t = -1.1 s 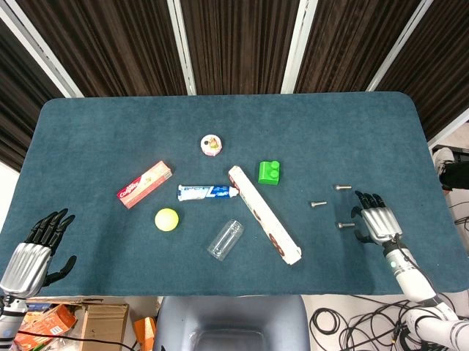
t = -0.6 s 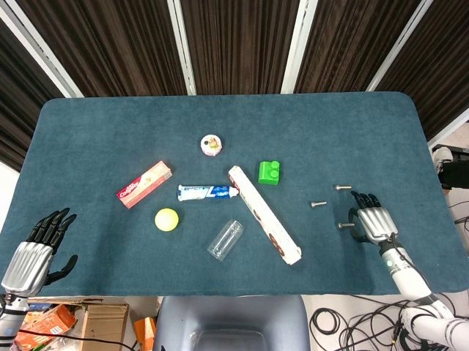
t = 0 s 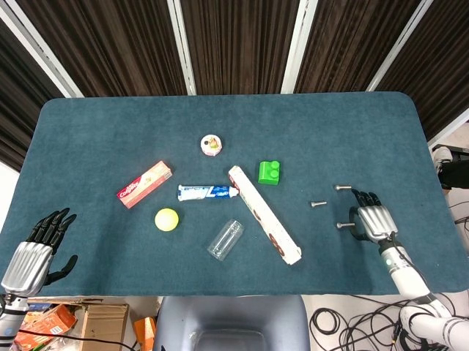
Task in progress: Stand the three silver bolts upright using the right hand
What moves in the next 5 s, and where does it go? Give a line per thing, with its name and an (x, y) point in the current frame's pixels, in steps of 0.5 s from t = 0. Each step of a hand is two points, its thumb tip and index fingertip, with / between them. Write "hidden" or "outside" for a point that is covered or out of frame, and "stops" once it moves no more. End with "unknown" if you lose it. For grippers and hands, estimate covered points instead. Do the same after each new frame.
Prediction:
silver bolt: (344, 225) (338, 225) (334, 225) stops
right hand: (351, 228)/(352, 222) (345, 227)/(345, 221) (338, 226)/(336, 218) (334, 221)/(332, 208) (337, 203)/(335, 190) (328, 203)/(326, 192) (324, 206)/(323, 198) (323, 206)/(322, 200) (321, 205)/(320, 199) stops

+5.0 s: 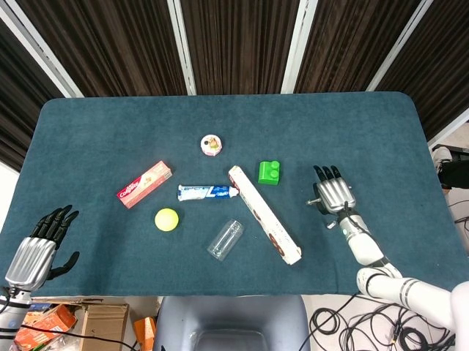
right hand: (319, 203)/(318, 197) (311, 202)/(311, 195) (314, 201)/(311, 192) (337, 191)/(335, 181) (348, 188)/(347, 179) (348, 191)/(348, 184) (347, 191)/(348, 186) (343, 188)/(344, 182) (340, 186)/(340, 179) (347, 199)/(346, 182) (366, 231)/(366, 193)

